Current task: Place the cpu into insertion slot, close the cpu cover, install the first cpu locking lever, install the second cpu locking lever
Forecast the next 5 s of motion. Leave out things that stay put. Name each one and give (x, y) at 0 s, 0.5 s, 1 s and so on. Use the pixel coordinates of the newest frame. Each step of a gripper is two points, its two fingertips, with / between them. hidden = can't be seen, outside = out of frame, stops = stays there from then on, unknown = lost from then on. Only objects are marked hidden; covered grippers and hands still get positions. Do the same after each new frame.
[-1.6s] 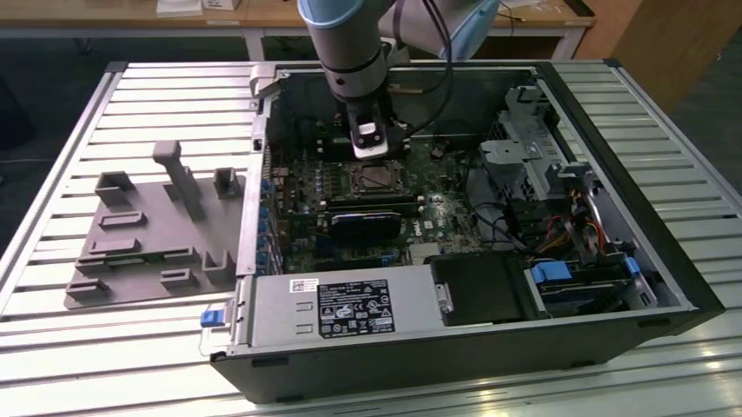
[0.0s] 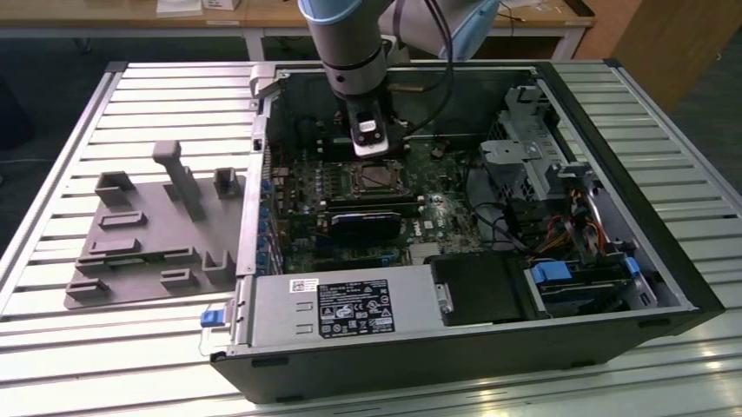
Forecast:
gripper: (380, 162)/(380, 162) (380, 160)/(380, 160) (381, 161)/(381, 161) (382, 164)/(382, 164) (383, 167)/(383, 167) (384, 167)/(383, 167) (381, 168)/(381, 168) (376, 171)/(376, 171) stops

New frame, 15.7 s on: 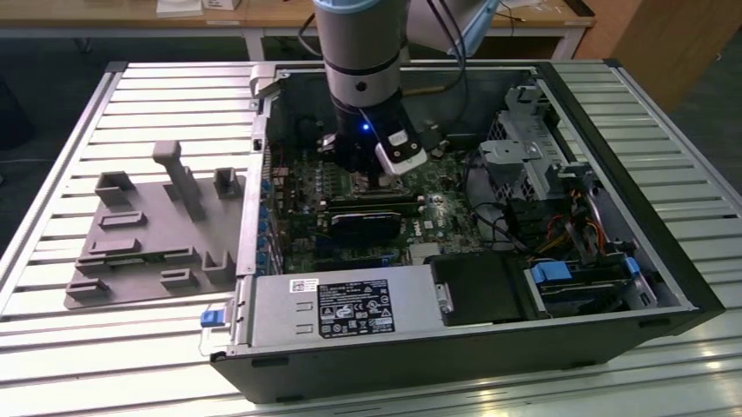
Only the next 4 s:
gripper: (374, 189)/(374, 189) (368, 192)/(368, 192) (365, 196)/(365, 196) (364, 196)/(364, 196) stops

